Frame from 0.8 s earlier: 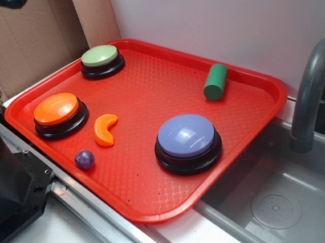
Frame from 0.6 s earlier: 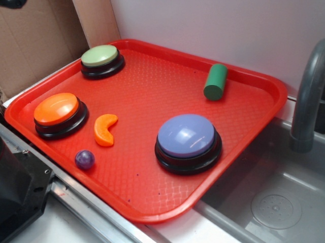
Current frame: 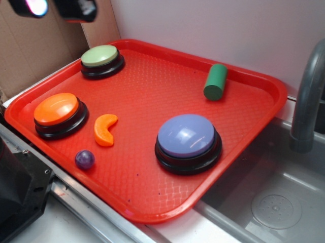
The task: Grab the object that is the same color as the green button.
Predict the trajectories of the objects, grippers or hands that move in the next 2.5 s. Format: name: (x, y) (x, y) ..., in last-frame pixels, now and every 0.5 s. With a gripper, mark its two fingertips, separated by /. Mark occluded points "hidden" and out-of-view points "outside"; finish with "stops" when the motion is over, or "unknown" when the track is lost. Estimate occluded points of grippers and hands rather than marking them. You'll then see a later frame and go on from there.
green cylinder: (215, 82) (215, 82) (212, 80) (203, 76) (194, 72) (187, 68)
robot gripper: (39, 14)/(64, 18) (115, 41)/(145, 42) (162, 58)/(194, 59) (167, 62)/(196, 66) (172, 66)/(197, 72) (176, 69)/(198, 77)

